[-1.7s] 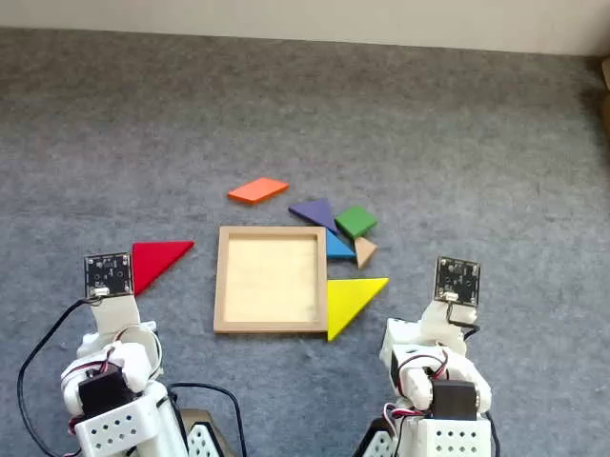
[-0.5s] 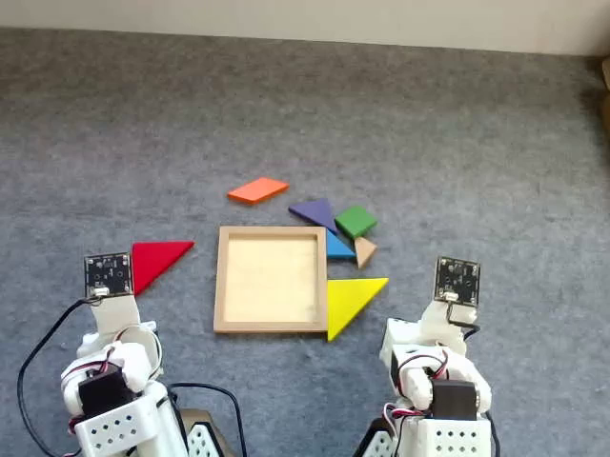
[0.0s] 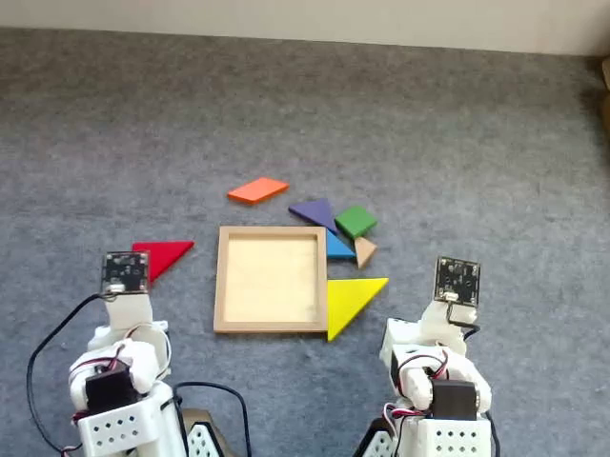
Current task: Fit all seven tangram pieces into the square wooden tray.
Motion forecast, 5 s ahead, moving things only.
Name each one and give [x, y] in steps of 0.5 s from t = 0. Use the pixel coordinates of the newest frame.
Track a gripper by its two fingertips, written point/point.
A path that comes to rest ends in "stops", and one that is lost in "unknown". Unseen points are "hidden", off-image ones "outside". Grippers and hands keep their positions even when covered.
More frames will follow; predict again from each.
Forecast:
left gripper: [139, 338]/[150, 339] [149, 334]/[159, 336] [158, 330]/[168, 334] [160, 329]/[172, 333] [151, 307]/[213, 313] [151, 307]/[213, 313] [151, 307]/[213, 313] [147, 305]/[208, 311] [138, 297]/[198, 306] [130, 283]/[190, 301] [125, 271]/[183, 296]
right gripper: [419, 341]/[429, 343] [422, 322]/[432, 324] [424, 304]/[435, 306] [430, 266]/[443, 268] [391, 263]/[403, 264] [362, 254]/[374, 252] [345, 242]/[356, 240] [335, 243]/[347, 240] [345, 241]/[357, 240] [369, 233]/[381, 233] [389, 227]/[400, 228]

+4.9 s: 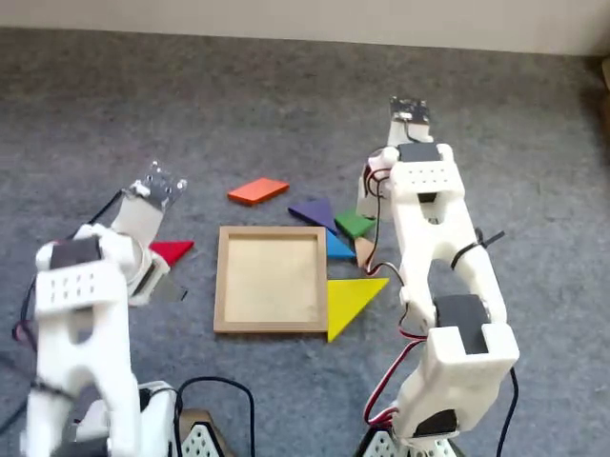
large red triangle: [152, 263] [152, 263] [152, 264] [152, 264] [153, 264] [155, 268] [156, 270] [156, 270] [156, 270] [149, 272] [140, 275]
left gripper: [124, 272]/[184, 297] [127, 265]/[181, 294] [130, 258]/[178, 291] [132, 255]/[176, 287] [133, 255]/[174, 283] [136, 254]/[168, 276] [139, 253]/[167, 271] [137, 250]/[178, 274] [135, 252]/[178, 280] [133, 254]/[172, 279] [133, 256]/[162, 274]

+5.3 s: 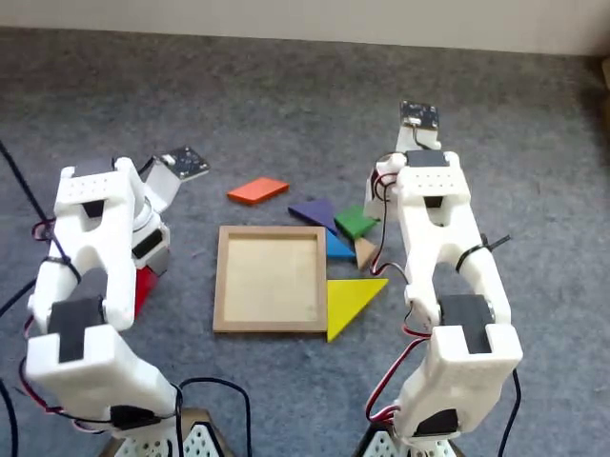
large red triangle: [139, 275] [137, 282] [136, 283] [136, 283] [138, 282] [146, 280] [158, 288] [174, 293] [185, 298] [189, 301] [190, 298]
left gripper: [133, 256]/[159, 274] [118, 261]/[168, 284] [111, 263]/[167, 289] [108, 271]/[165, 299] [112, 271]/[166, 293] [122, 270]/[160, 284] [135, 277]/[157, 289] [153, 284]/[176, 299] [166, 290]/[189, 307] [170, 293]/[193, 310] [171, 289]/[194, 307]

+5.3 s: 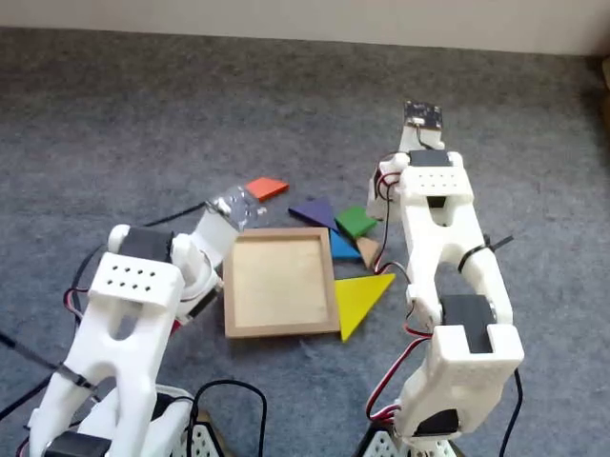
large red triangle: [190, 293] [214, 282] [251, 276] [273, 280] [279, 274] [282, 272] [283, 275] [284, 278] [283, 279] [281, 278] [279, 277]
left gripper: [171, 284]/[194, 301] [196, 272]/[219, 289] [233, 266]/[257, 283] [256, 269]/[278, 287] [261, 265]/[284, 281] [263, 263]/[291, 277] [261, 265]/[298, 276] [260, 267]/[305, 275] [256, 270]/[301, 278] [248, 276]/[281, 287] [239, 283]/[261, 296]
right gripper: [399, 229]/[411, 230] [400, 229]/[412, 230] [405, 229]/[417, 230] [410, 229]/[422, 230] [413, 229]/[424, 230] stops

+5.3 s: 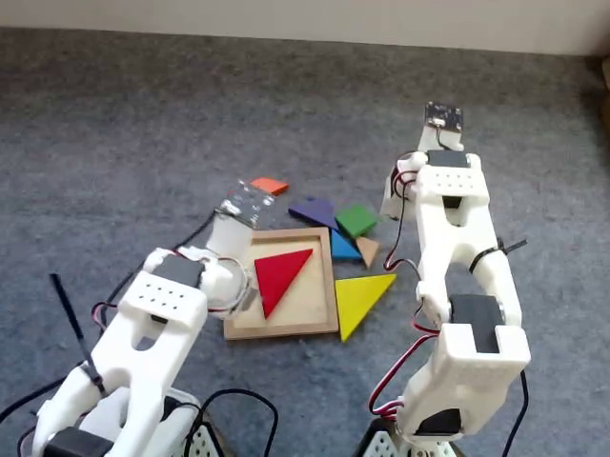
large red triangle: [277, 276] [280, 277] [292, 281] [293, 280] [296, 282] [317, 284] stops
left gripper: [234, 287]/[249, 301] [255, 303]/[268, 312] [282, 294]/[296, 303] [249, 269]/[263, 276] [255, 274]/[269, 281] [291, 272]/[304, 279] [266, 259]/[280, 266] [201, 292]/[215, 296] [149, 318]/[162, 320] stops
right gripper: [416, 229]/[427, 230] [416, 229]/[427, 230] [416, 229]/[427, 230] [416, 229]/[427, 230] [416, 227]/[427, 228] [416, 226]/[427, 227] [416, 226]/[427, 227] [413, 235]/[425, 235] [395, 249]/[407, 248] [380, 264]/[393, 260] [391, 277]/[403, 270]

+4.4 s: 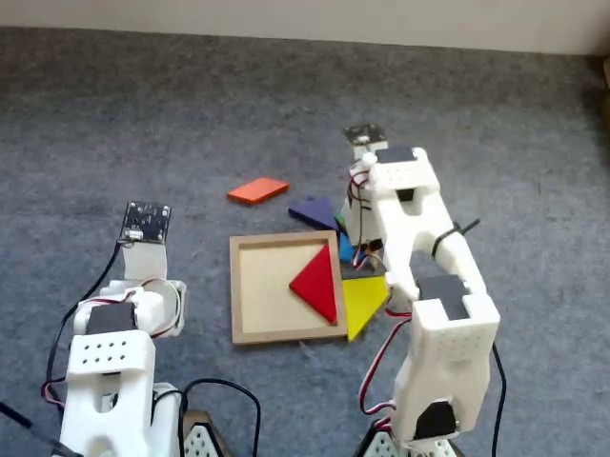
large yellow triangle: [364, 299] [363, 300] [367, 314] [370, 328] [373, 340] hidden hidden hidden [369, 349] [377, 350] [393, 352]
right gripper: [377, 263]/[390, 259] [392, 271]/[403, 266] [389, 298]/[401, 289] [387, 325]/[400, 312] [384, 348]/[398, 331] [376, 357]/[395, 333] [369, 365]/[391, 335] [363, 372]/[388, 336] [365, 370]/[388, 337] [372, 366]/[394, 337] [379, 356]/[402, 335]

